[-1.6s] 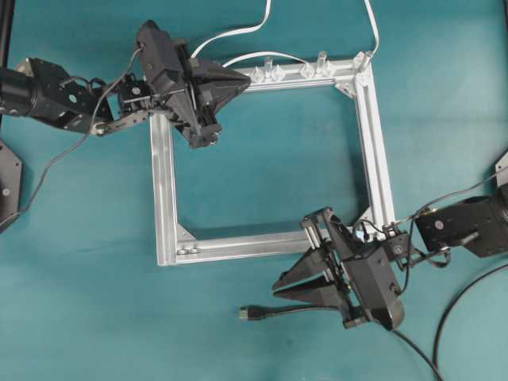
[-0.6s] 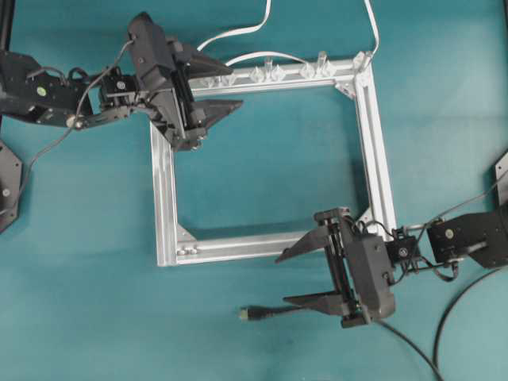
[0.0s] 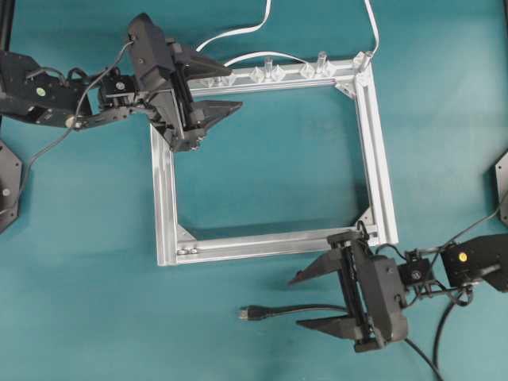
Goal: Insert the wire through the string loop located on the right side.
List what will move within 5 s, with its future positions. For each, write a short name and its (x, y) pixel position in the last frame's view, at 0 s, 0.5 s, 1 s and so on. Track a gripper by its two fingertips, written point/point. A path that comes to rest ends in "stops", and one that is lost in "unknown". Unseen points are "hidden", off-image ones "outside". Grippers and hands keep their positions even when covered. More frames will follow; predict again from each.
black USB cable: (391, 329) (391, 329) (391, 329) (392, 329) (392, 329) (393, 326) (396, 321) (398, 321) (398, 321) (417, 311) (428, 302)
robot's right gripper: (300, 331)/(289, 284) (297, 331)/(288, 285) (292, 341)/(284, 297) (290, 334)/(285, 291) (289, 313)/(289, 309) (290, 313)/(290, 309) (296, 314)/(295, 310) (298, 320)/(297, 315) (299, 320)/(298, 315) (338, 305)/(337, 301) (396, 293)/(395, 288)

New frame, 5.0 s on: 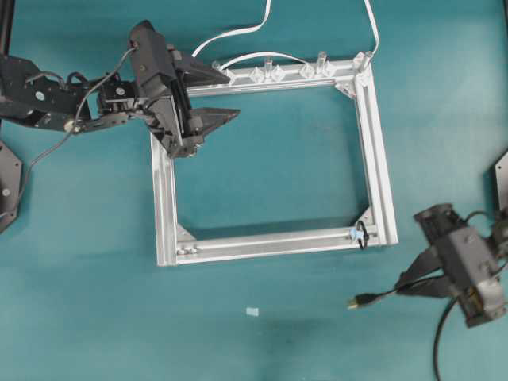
black USB cable: (429, 302) (438, 299) (447, 296) (455, 279) (455, 270) stops
robot's right gripper: (398, 292)/(396, 288) (429, 281)/(427, 277) (429, 272)/(427, 268) (431, 243)/(429, 239) (431, 225)/(430, 221) stops

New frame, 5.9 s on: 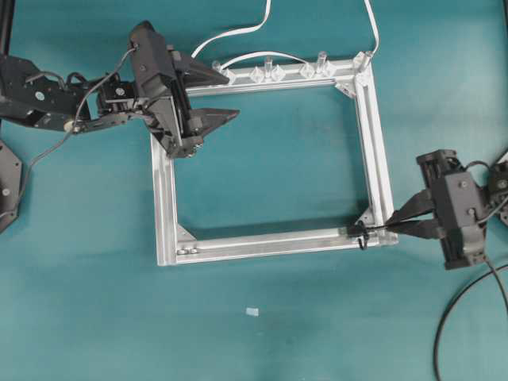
robot's left gripper: (225, 76)/(238, 116) (223, 78)/(236, 117) (221, 79)/(234, 119) (224, 126)/(232, 168) (228, 189)/(230, 231) (268, 197)/(273, 239) (313, 205)/(320, 248) (338, 220)/(344, 259) (334, 231)/(336, 245) (334, 230)/(336, 243) (329, 229)/(331, 242)
robot's right gripper: (387, 227)/(387, 223) (368, 229)/(368, 225) (364, 230)/(363, 226) (364, 230)/(363, 226) (364, 230)/(363, 226) (363, 230)/(363, 226) (363, 229)/(362, 224) (363, 229)/(362, 225) (365, 228)/(364, 224) (368, 227)/(367, 223) (378, 249)/(372, 199)

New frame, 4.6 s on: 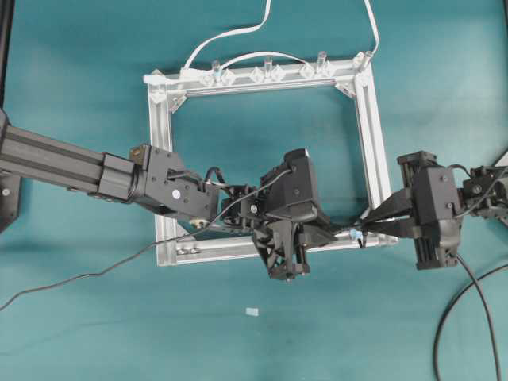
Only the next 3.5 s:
black USB cable: (456, 266) (449, 270) (412, 271) (376, 264) (364, 251) (360, 246) (364, 249) (364, 249)
robot's left gripper: (334, 229)/(336, 243) (328, 229)/(330, 242) (278, 217)/(280, 231) (198, 208)/(200, 222) (147, 221)/(148, 234) (124, 227)/(127, 240) (116, 214)/(124, 246) (113, 207)/(116, 244)
robot's right gripper: (368, 227)/(368, 223) (382, 249)/(376, 199) (389, 248)/(382, 197) (389, 247)/(382, 197) (389, 248)/(382, 198) (388, 247)/(382, 198) (388, 247)/(381, 197) (384, 243)/(377, 192)

